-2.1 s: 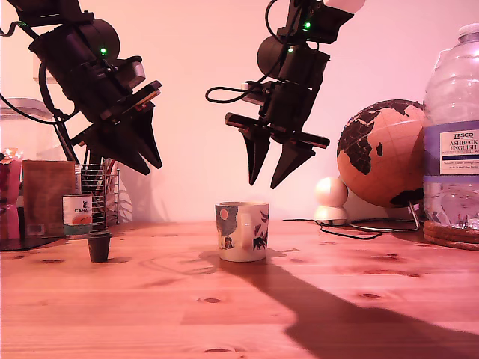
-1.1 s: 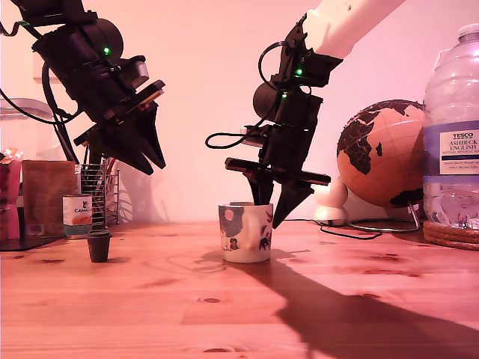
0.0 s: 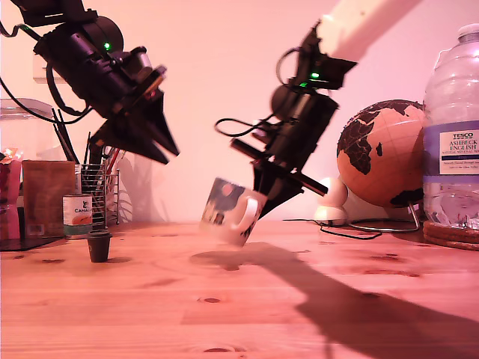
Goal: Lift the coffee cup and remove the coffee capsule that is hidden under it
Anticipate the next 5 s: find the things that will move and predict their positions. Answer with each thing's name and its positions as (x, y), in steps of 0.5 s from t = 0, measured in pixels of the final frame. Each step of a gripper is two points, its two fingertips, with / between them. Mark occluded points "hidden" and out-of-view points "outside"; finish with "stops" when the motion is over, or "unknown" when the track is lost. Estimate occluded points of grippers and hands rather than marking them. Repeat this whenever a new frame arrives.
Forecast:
white illustrated coffee mug: (233, 212) (248, 191) (238, 169) (242, 144) (237, 119) (235, 107) (234, 95) (231, 93) (228, 91) (228, 88) (227, 86)
robot's left gripper: (171, 164)/(180, 156) (183, 155)/(191, 146) (208, 174)/(214, 163) (220, 151)/(225, 138) (226, 136)/(230, 123) (229, 122)/(233, 104) (230, 112)/(234, 95) (234, 108)/(238, 90) (237, 105)/(241, 88) (238, 99)/(240, 87) (238, 101)/(239, 94)
robot's right gripper: (253, 218)/(255, 219) (267, 202)/(268, 204) (249, 183)/(251, 185) (251, 162)/(252, 164) (241, 138)/(242, 140) (238, 122)/(239, 124) (237, 117)/(237, 119) (233, 116)/(233, 118) (231, 115)/(232, 117) (230, 113)/(231, 115) (229, 110)/(229, 113)

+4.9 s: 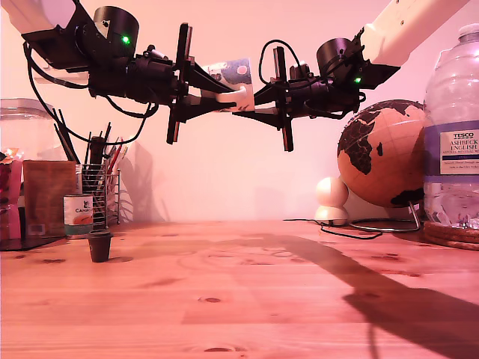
robot's right gripper: (229, 110)/(229, 113) (229, 112)/(230, 114) (227, 110)/(228, 117) (219, 107)/(221, 119) (224, 108)/(226, 120) (230, 109)/(232, 121) (234, 110)/(236, 121) (241, 110)/(243, 122) (261, 113)/(263, 125) (264, 107)/(267, 124) (267, 60)/(269, 79)

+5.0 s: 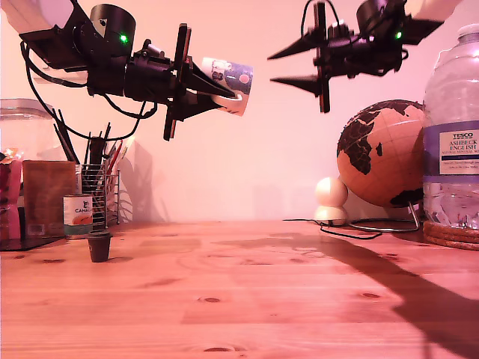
white illustrated coffee mug: (225, 86) (225, 85) (241, 82) (241, 83) (241, 83) (240, 84) (236, 101) (232, 119) (229, 135) (232, 150) (231, 166)
robot's left gripper: (234, 99)/(235, 94) (235, 99)/(236, 94) (248, 96)/(249, 91) (249, 97)/(250, 92) (248, 99)/(249, 94) (247, 98)/(248, 93) (243, 110)/(245, 106) (237, 133)/(239, 129) (229, 156)/(231, 152) (229, 171)/(232, 168) (226, 189)/(229, 187)
robot's right gripper: (267, 60)/(269, 79) (248, 56)/(251, 75) (242, 56)/(245, 75) (234, 59)/(235, 68) (237, 59)/(239, 73) (244, 59)/(247, 78) (272, 65)/(275, 84) (278, 67)/(280, 85) (277, 69)/(280, 87) stops

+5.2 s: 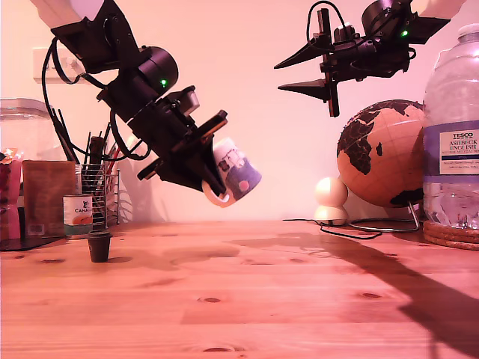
white illustrated coffee mug: (230, 172) (238, 194) (223, 207) (231, 217) (223, 225) (217, 234) (219, 235) (225, 236) stops
robot's left gripper: (222, 195)/(226, 192) (224, 220)/(228, 219) (207, 231)/(211, 230) (211, 240)/(215, 240) (201, 247)/(205, 247) (193, 254)/(197, 254) (197, 252)/(202, 252) (202, 243)/(213, 244) (201, 200)/(213, 200) (216, 142)/(216, 142) (222, 56)/(222, 56)
robot's right gripper: (274, 69)/(277, 87) (274, 69)/(277, 87) (273, 70)/(276, 87) (266, 70)/(269, 88) (262, 70)/(265, 88) (261, 70)/(264, 88) (258, 70)/(261, 88) (258, 70)/(262, 88) (259, 80)/(263, 96) (283, 142)/(284, 142) (293, 30)/(294, 30)

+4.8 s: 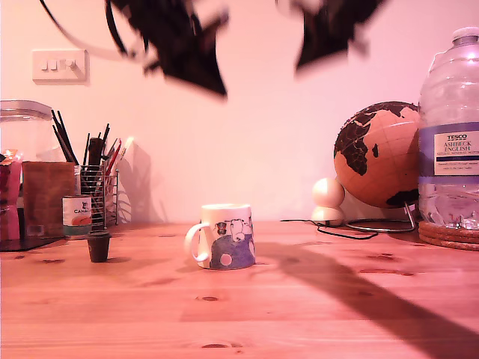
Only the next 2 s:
robot's left gripper: (227, 95)/(227, 95) (210, 44)/(210, 44) (195, 26)/(195, 25) (169, 13)/(169, 13) (173, 20)/(173, 20)
robot's right gripper: (293, 71)/(294, 71) (291, 21)/(292, 22) outside outside outside

